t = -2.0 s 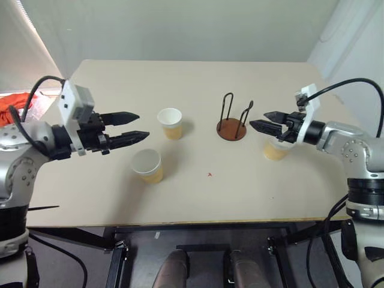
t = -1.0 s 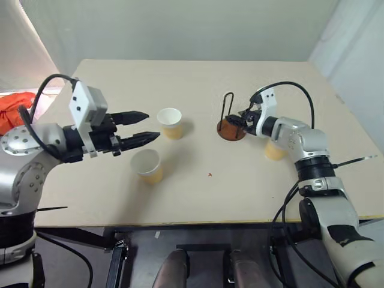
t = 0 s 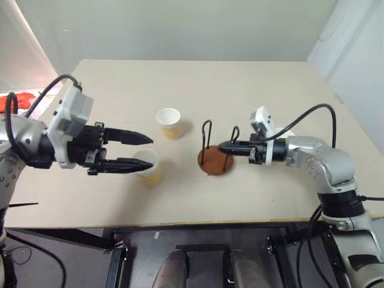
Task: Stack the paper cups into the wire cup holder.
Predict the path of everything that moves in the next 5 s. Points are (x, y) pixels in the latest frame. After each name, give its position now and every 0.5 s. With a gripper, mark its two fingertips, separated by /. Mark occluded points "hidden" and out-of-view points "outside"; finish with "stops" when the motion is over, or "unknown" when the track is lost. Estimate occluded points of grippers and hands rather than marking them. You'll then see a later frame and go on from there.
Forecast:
wire cup holder with wooden base: (217, 152) (210, 166) (210, 166) (210, 166) (209, 166) (208, 166) stops
yellow and white paper cup: (279, 145) (279, 145) (281, 145) (279, 145) (277, 136) (272, 113) (218, 134) (214, 141) (206, 155) (206, 161) (206, 161)
left gripper: (154, 142)/(154, 165) (161, 156)/(160, 179) (172, 146)/(171, 170) (179, 125)/(181, 151) (170, 133)/(173, 157) (155, 142)/(157, 166) (139, 152)/(142, 176) (136, 156)/(138, 181) (141, 158)/(139, 181) (148, 161)/(141, 181) (149, 178)/(147, 184)
right gripper: (219, 145)/(217, 148) (211, 159)/(209, 163) (241, 165)/(244, 191) (280, 129)/(277, 156) (276, 128)/(272, 147) (276, 116)/(269, 124) (226, 137)/(221, 149) (218, 144)/(216, 155) (209, 124)/(211, 142) (206, 94)/(203, 121) (214, 107)/(211, 139)

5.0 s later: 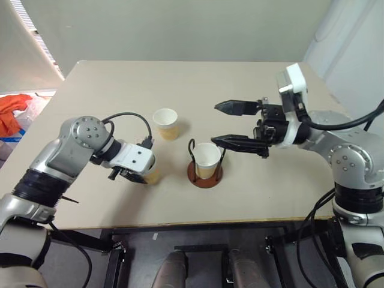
wire cup holder with wooden base: (206, 167) (209, 166) (215, 167) (219, 169) (221, 169) (225, 168) (229, 170) stops
yellow and white paper cup: (206, 161) (210, 160) (216, 162) (221, 164) (223, 164) (223, 165) (227, 166) stops
yellow and white paper cup: (143, 168) (155, 149) (183, 130) (211, 135) (223, 141) (228, 151) (230, 161) stops
yellow and white paper cup: (166, 124) (170, 122) (176, 123) (180, 124) (182, 124) (183, 124) (188, 125) (187, 125) (182, 127) (223, 110) (229, 130)
left gripper: (149, 178)/(147, 184) (159, 161)/(158, 164) (181, 141)/(180, 147) (206, 143)/(205, 152) (218, 139)/(215, 151) (221, 116)/(211, 134) (189, 118)/(187, 133) (185, 127)/(183, 139) (184, 131)/(184, 137) (215, 110)/(219, 125) (221, 130)/(223, 145)
right gripper: (214, 107)/(211, 139) (233, 106)/(227, 139) (274, 126)/(262, 158) (307, 142)/(289, 174) (319, 147)/(298, 179) (311, 137)/(294, 168) (306, 137)/(290, 168) (311, 143)/(292, 175) (316, 137)/(296, 168) (320, 142)/(302, 172) (321, 148)/(301, 179)

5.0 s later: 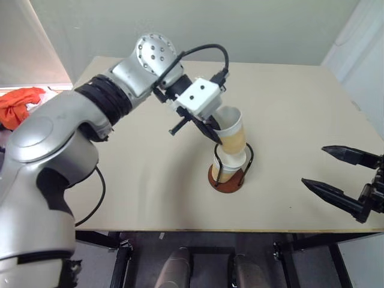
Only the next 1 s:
wire cup holder with wooden base: (229, 170) (229, 170) (221, 171)
yellow and white paper cup: (227, 166) (227, 166) (219, 167)
yellow and white paper cup: (229, 162) (229, 162) (221, 163)
yellow and white paper cup: (229, 130) (230, 148) (222, 158)
left gripper: (221, 130)/(223, 145) (233, 143)/(212, 160) (196, 93)/(184, 128)
right gripper: (321, 148)/(301, 179) (320, 145)/(299, 176) (294, 127)/(283, 156)

